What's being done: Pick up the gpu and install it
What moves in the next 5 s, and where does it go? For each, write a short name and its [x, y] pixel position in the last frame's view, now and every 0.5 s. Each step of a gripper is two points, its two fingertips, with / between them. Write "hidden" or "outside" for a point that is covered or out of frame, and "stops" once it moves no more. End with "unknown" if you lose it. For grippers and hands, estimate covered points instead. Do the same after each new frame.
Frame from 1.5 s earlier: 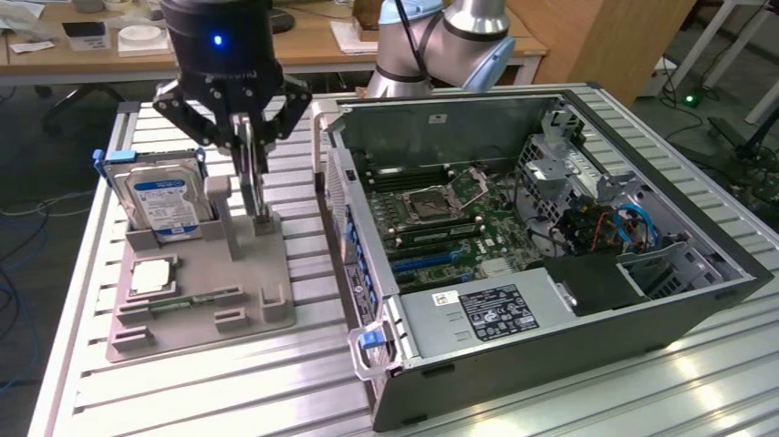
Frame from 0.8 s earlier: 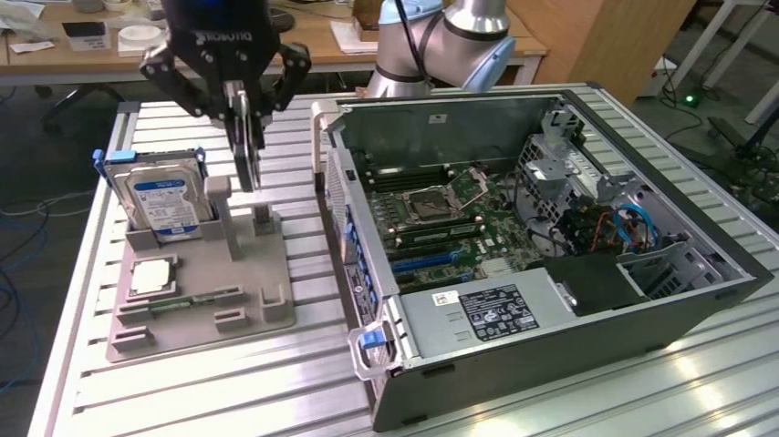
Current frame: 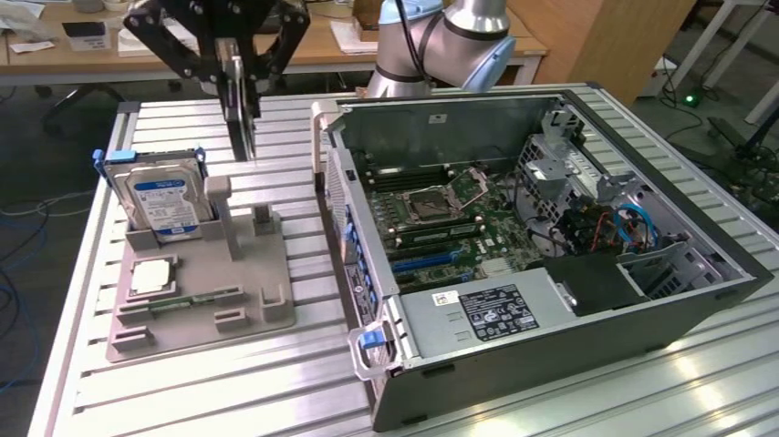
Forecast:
graphics card: [239, 104] [243, 101] [247, 97] [270, 95] [295, 93] [314, 93] [332, 91] [351, 90] [370, 90] [387, 89] [406, 88]
gripper: [254, 121]/[234, 122] [253, 110]/[232, 111] [258, 109]/[237, 111] [276, 108]/[256, 109] [300, 107]/[280, 108] [318, 105]/[299, 106] [333, 105]/[314, 106] [350, 104]/[332, 105] [367, 103]/[349, 103] [385, 102]/[367, 103] [401, 101]/[384, 101]

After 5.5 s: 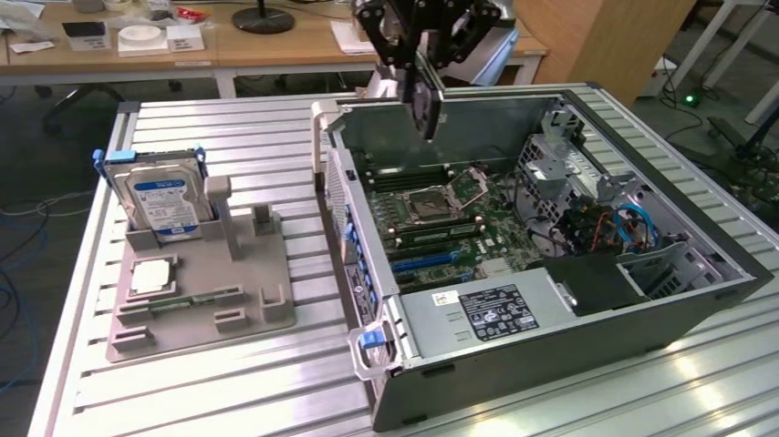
graphics card: [424, 87] [439, 87] [455, 86] [468, 86] [478, 85] [486, 85] [492, 84] stops
gripper: [418, 100]/[401, 101] [434, 99]/[417, 99] [448, 98]/[432, 99] [460, 97]/[444, 98] [470, 96]/[454, 97] [481, 95]/[466, 96] [492, 95]/[477, 96] stops

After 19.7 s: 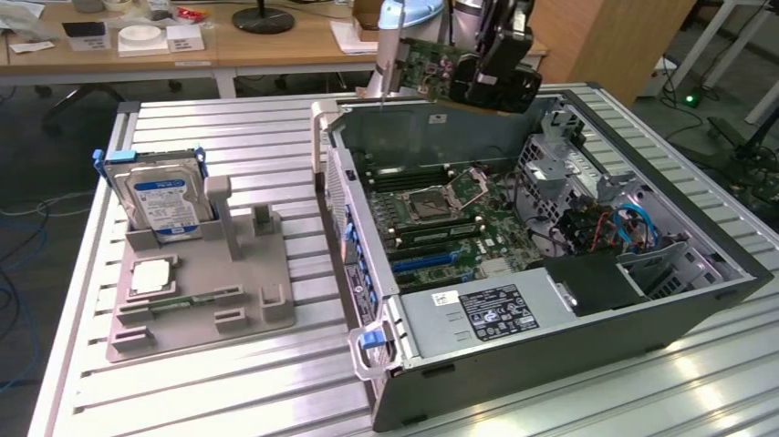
graphics card: [464, 75] [468, 78] [473, 81] [475, 84] [473, 88] [472, 92] [470, 97] [469, 99] [468, 101] [467, 104] [467, 107]
gripper: [473, 91]/[474, 100] [479, 91]/[480, 101] [486, 92]/[488, 101] [486, 93]/[489, 103] [484, 94]/[488, 104] [483, 99]/[487, 109] [481, 105]/[485, 115] [481, 107]/[485, 117] [480, 110]/[484, 119] stops

